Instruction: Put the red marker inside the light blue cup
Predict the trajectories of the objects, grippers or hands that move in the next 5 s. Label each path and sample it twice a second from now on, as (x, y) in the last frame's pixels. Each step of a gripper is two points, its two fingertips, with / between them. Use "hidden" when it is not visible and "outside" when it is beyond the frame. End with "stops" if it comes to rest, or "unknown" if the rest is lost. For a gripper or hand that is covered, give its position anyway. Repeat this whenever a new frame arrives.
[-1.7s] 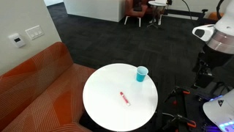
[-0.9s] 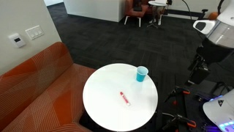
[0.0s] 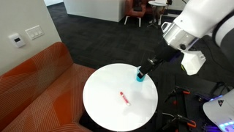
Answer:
gripper: (150, 70)/(139, 76) (140, 79)/(129, 85) (135, 84)/(124, 90) (134, 85)/(124, 91) (135, 90)/(124, 95) (130, 92)/(119, 96) (128, 91)/(118, 95) (125, 92)/(116, 96) (126, 95)/(117, 99) (123, 98)/(119, 100) (121, 98)/(119, 99)

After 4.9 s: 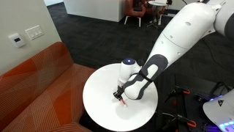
red marker: (122, 100) (122, 97) (124, 91) (129, 83) (133, 75) (132, 74) hidden hidden hidden hidden hidden
gripper: (122, 98)/(119, 99) (121, 96)/(119, 97) (123, 90)/(120, 91) (128, 82)/(126, 83) (133, 73)/(131, 74) (132, 71)/(129, 72) (130, 66)/(127, 66) (130, 62)/(127, 62) (130, 59)/(128, 59) (134, 53)/(131, 53) (137, 55)/(135, 54)

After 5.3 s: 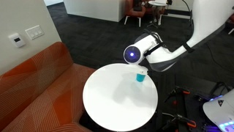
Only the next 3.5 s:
gripper: (139, 57)/(137, 57) (143, 59)/(140, 59) (144, 62)/(142, 61) (144, 65)/(141, 64) (142, 67)/(140, 66) (141, 68)/(139, 68) (144, 69)/(137, 68) (146, 67)/(135, 64)

